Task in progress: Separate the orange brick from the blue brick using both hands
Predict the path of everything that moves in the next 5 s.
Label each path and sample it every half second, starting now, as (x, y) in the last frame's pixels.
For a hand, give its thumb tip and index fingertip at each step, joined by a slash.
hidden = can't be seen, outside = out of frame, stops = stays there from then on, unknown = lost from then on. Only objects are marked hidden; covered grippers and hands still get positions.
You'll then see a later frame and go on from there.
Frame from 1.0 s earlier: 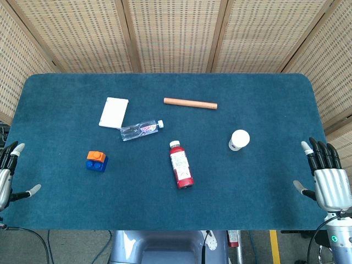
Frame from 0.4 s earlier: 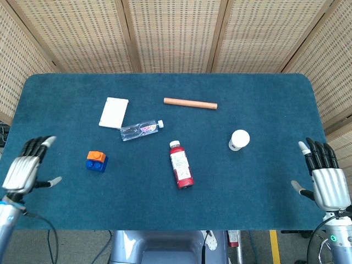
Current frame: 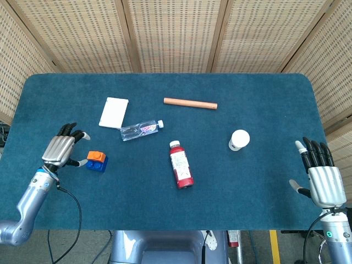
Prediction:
orange brick: (96, 157) (96, 157) (96, 157) (97, 157) (94, 154) (94, 134) (122, 119) (156, 121) (172, 126) (170, 128) (167, 130)
blue brick: (97, 163) (97, 163) (97, 163) (97, 163) (96, 160) (104, 142) (136, 128) (169, 131) (185, 136) (182, 140) (181, 135)
left robot hand: (86, 161)/(89, 138) (91, 164)/(95, 144) (96, 163)/(101, 146) (98, 162)/(102, 150) (97, 159)/(98, 147) (96, 139)/(95, 129) (124, 124)/(124, 114) (157, 126)/(158, 116) (173, 131)/(174, 121) (171, 132)/(171, 122) (168, 135)/(169, 124)
right robot hand: (290, 181)/(296, 142) (289, 180)/(295, 141) (289, 179)/(295, 141) (288, 180)/(293, 141) (287, 180)/(293, 141) (279, 179)/(281, 140) (260, 168)/(256, 130) (240, 157)/(232, 117) (207, 157)/(195, 117) (184, 157)/(169, 120) (182, 150)/(173, 120)

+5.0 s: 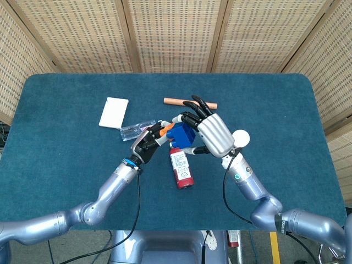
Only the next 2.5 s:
orange brick: (167, 130) (167, 131) (153, 126) (123, 118) (104, 125) (101, 122)
blue brick: (181, 135) (184, 133) (196, 127) (211, 128) (210, 139) (202, 142)
left robot hand: (168, 135)/(169, 124) (168, 135)/(168, 124) (152, 128)/(151, 117) (120, 124)/(117, 106) (98, 139)/(94, 107) (77, 149)/(67, 110)
right robot hand: (182, 150)/(173, 120) (185, 146)/(178, 121) (197, 141)/(191, 116) (216, 140)/(211, 113) (229, 149)/(221, 115) (250, 159)/(246, 121)

